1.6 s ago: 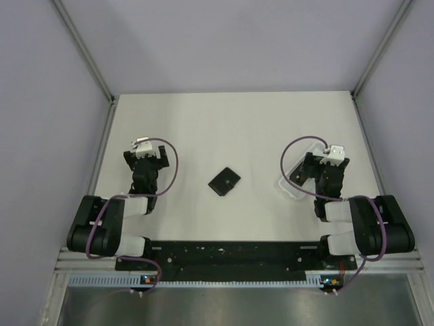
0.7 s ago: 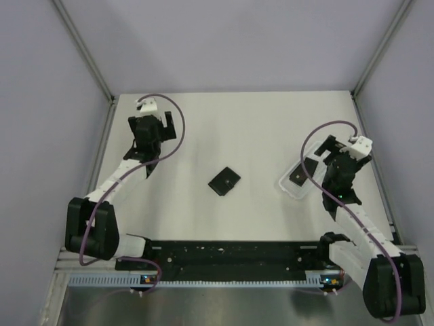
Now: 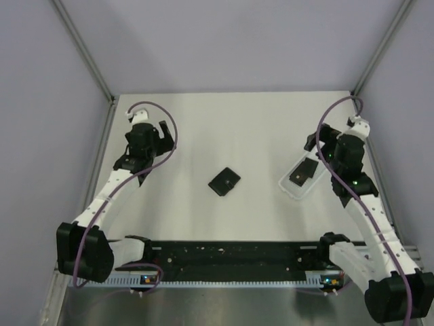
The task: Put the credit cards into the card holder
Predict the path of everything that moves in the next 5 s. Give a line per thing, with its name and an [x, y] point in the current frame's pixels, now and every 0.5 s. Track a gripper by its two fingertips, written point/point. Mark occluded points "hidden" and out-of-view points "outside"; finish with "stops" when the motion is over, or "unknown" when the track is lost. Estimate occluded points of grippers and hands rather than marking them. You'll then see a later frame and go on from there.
robot's left gripper: [149, 146]/[171, 139] [177, 160]/[199, 160] [195, 168]/[212, 171] [202, 175]/[218, 178] [208, 176]/[222, 179] [215, 176]/[226, 178] [219, 182]/[221, 183] stops
robot's right gripper: [309, 137]/[332, 147] [256, 158]/[280, 161] [234, 171]/[250, 174] [230, 176]/[240, 180] [228, 179]/[237, 183] [229, 175]/[236, 179] [231, 174]/[237, 177] [230, 172]/[238, 177] [229, 183]/[241, 185] [227, 185]/[239, 187] [226, 185]/[238, 186]

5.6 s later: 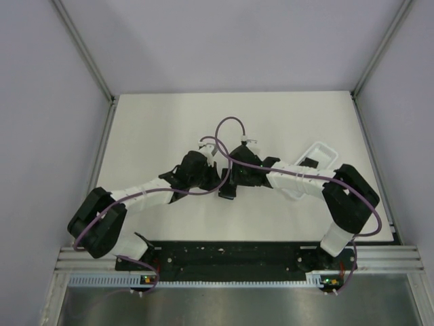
robot's right gripper: [233, 179]/[242, 180] [247, 188]/[249, 188] [231, 178]/[240, 179] [225, 183]/[235, 185] [227, 180]/[235, 182] [229, 181]/[229, 181] [234, 182]/[234, 182] [238, 182]/[244, 183] [224, 179]/[231, 180] [227, 179]/[232, 180] [229, 180]/[229, 180]

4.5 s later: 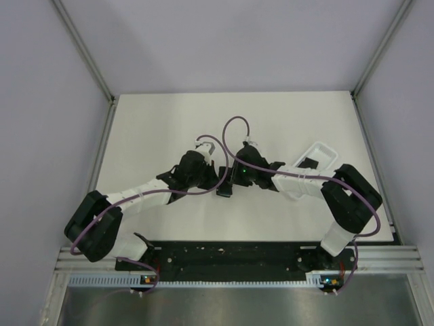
robot's left gripper: [219, 181]/[219, 181] [218, 180]/[218, 180] [217, 180]/[217, 180] [217, 177]/[217, 177] [217, 179]/[217, 179] [202, 186]/[221, 188] [182, 159]/[201, 156] [204, 155]/[217, 155] [234, 156]/[246, 158] [263, 150]/[274, 154] [277, 160]/[286, 165]
robot's right gripper: [227, 179]/[232, 180] [229, 180]/[229, 180] [231, 180]/[231, 180] [240, 187]/[240, 187] [247, 181]/[253, 182] [256, 175]/[270, 178] [288, 165]/[302, 172] [297, 166]/[314, 174] [307, 160]/[322, 167] [312, 157]/[323, 164] [312, 159]/[323, 166]

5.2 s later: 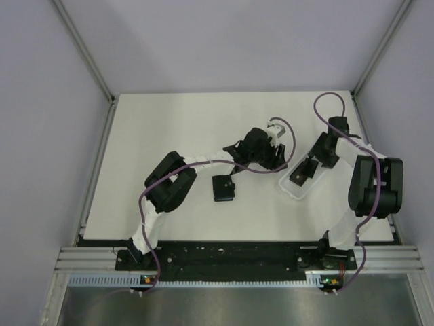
clear plastic tray: [309, 170] [305, 170] [301, 170] [298, 169] [296, 168] stops
black credit card: [306, 169] [304, 168] [300, 167] [296, 167] [294, 167] [291, 166] [290, 167] [295, 164] [266, 169] [251, 175] [242, 181]
black credit card with chip: [301, 175] [298, 174] [296, 174] [293, 174] stops
robot's left gripper: [278, 161]/[287, 166] [279, 163]/[288, 168] [279, 163]/[288, 168] [279, 162]/[288, 168] [280, 162]/[288, 168] [280, 162]/[289, 167] [280, 162]/[289, 168] [269, 157]/[281, 163] [247, 167]/[258, 173] [234, 177]/[241, 184] [235, 180]/[242, 186]
robot's right gripper: [311, 159]/[322, 165] [311, 159]/[316, 162] [310, 159]/[312, 161] [307, 157]/[308, 159] [300, 157]/[301, 158] [297, 154]/[298, 156] [296, 158]/[296, 158] [301, 153]/[302, 153] [271, 151]/[271, 151] [250, 165]/[250, 165] [244, 167]/[244, 167]

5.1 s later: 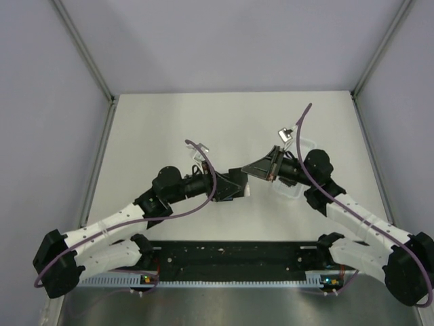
black credit card: [239, 183] [241, 182] [241, 182] [242, 181] [236, 179] [229, 177] [226, 179] [231, 182] [236, 185] [239, 186] [242, 187]
robot's left gripper: [238, 183]/[242, 187] [241, 186]/[241, 186] [242, 185]/[242, 185] [242, 184]/[243, 185] [214, 172]/[228, 177] [200, 177]/[205, 177] [207, 190]/[207, 190] [212, 191]/[212, 191] [218, 190]/[218, 190] [223, 186]/[223, 186] [236, 185]/[236, 185]
robot's right gripper: [241, 168]/[241, 168] [242, 169]/[243, 170] [243, 177]/[245, 177] [244, 180]/[244, 180] [246, 181]/[246, 181] [235, 181]/[235, 181] [223, 181]/[223, 181] [231, 183]/[231, 183] [238, 183]/[238, 183] [242, 185]/[243, 185] [243, 185]/[243, 185]

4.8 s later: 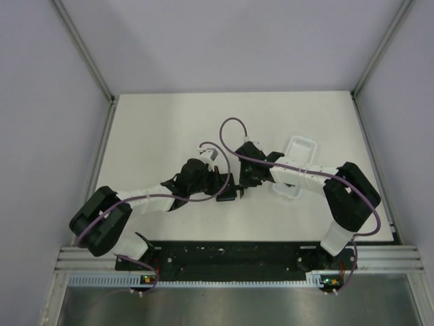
black card holder: [225, 187] [224, 187] [224, 187] [220, 189] [217, 189] stops
black credit card: [241, 187] [243, 187] [243, 187] [240, 188] [240, 188] [240, 189] [241, 190] [235, 189] [230, 191] [227, 191] [220, 189]
robot's left gripper: [228, 187]/[228, 187] [241, 183]/[241, 183] [238, 185]/[238, 185] [226, 184]/[226, 184] [217, 184]/[217, 184] [203, 191]/[203, 191] [202, 192]/[202, 192] [202, 193]/[202, 193] [202, 193]/[202, 193] [204, 184]/[204, 184] [202, 181]/[202, 181]
robot's right gripper: [242, 185]/[242, 185] [243, 185]/[243, 185] [244, 186]/[244, 186] [242, 186]/[242, 186] [242, 186]/[242, 186] [242, 187]/[242, 187] [243, 188]/[243, 188] [236, 186]/[236, 186] [231, 189]/[231, 189] [226, 189]/[226, 189] [218, 189]/[219, 190]

